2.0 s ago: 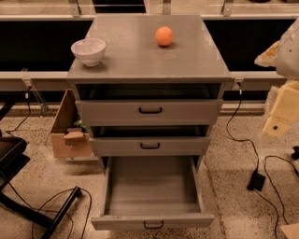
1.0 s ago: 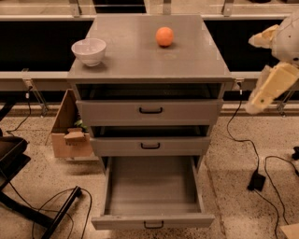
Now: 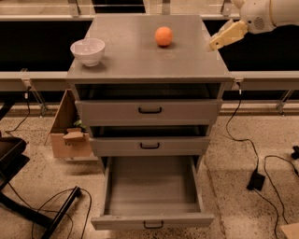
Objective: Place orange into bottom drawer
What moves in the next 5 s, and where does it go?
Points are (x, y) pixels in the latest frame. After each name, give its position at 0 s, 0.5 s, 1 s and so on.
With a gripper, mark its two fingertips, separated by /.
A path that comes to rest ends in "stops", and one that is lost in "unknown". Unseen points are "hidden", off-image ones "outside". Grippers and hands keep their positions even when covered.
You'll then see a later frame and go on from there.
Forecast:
robot gripper: (207, 48)/(223, 0) (201, 47)/(220, 1) (186, 45)/(212, 5) (173, 45)/(201, 11) (160, 46)/(190, 17) (149, 45)/(180, 22) (142, 44)/(174, 24) (144, 41)/(178, 24) (144, 40)/(178, 26) (144, 40)/(174, 27) (146, 39)/(167, 30)

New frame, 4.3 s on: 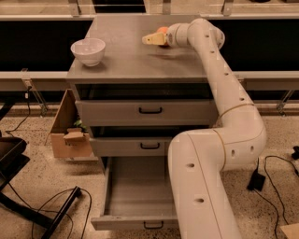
orange: (164, 36) (162, 37) (159, 37) (160, 36) (169, 32) (178, 28) (203, 17) (236, 4) hidden hidden hidden
robot gripper: (143, 40)/(176, 27) (145, 39)/(169, 29) (148, 38)/(162, 32) (152, 36)/(160, 32) (161, 32)/(170, 27) (169, 27)/(179, 23) outside outside outside outside outside

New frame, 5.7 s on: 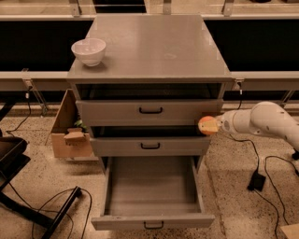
orange: (208, 126) (205, 130) (194, 142) (178, 159) (164, 169) (158, 179) (155, 186) (153, 190) stops
robot gripper: (199, 127)/(207, 120) (197, 131)/(204, 125) (186, 145)/(193, 138) (172, 161)/(177, 154) (160, 171)/(164, 164) (153, 181)/(159, 174) (149, 189)/(155, 182) (146, 192)/(154, 186) stops

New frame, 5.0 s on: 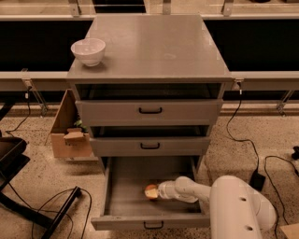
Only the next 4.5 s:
orange: (152, 192) (154, 201) (151, 206) (155, 206) stops
robot gripper: (145, 193)/(153, 188) (141, 198)/(158, 182) (142, 198)/(159, 182) (148, 198)/(164, 177) (155, 199)/(174, 177) (164, 200)/(186, 180) (172, 202)/(199, 183) (185, 191)/(215, 172) (211, 176)/(247, 159) (226, 166)/(267, 146)

